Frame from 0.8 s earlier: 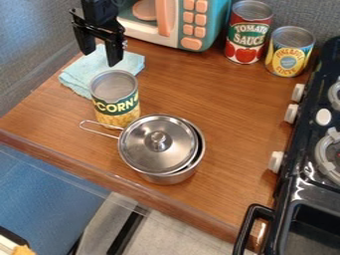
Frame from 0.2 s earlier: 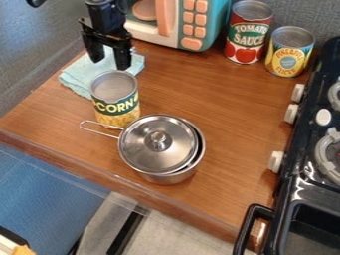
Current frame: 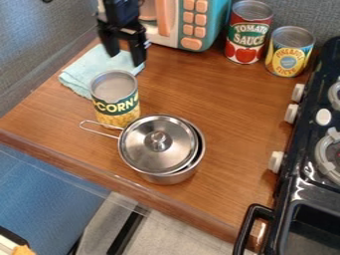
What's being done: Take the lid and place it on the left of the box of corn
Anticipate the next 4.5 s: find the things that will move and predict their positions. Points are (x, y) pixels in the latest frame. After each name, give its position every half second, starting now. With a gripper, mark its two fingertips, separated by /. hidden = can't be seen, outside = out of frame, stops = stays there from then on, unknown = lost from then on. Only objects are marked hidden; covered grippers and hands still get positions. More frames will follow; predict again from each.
round steel lid: (158, 144) (158, 144) (158, 144) (158, 144) (158, 144) (157, 142) (157, 141) (158, 104) (126, 32) (96, 39)
black robot gripper: (113, 55)/(139, 64) (156, 48)/(179, 64) (161, 78)/(183, 101) (158, 103)/(178, 129) (155, 119)/(173, 149) (155, 135)/(163, 148) (156, 137)/(161, 147) (158, 100)/(162, 110) (127, 29)/(132, 37) (96, 36)/(101, 42)

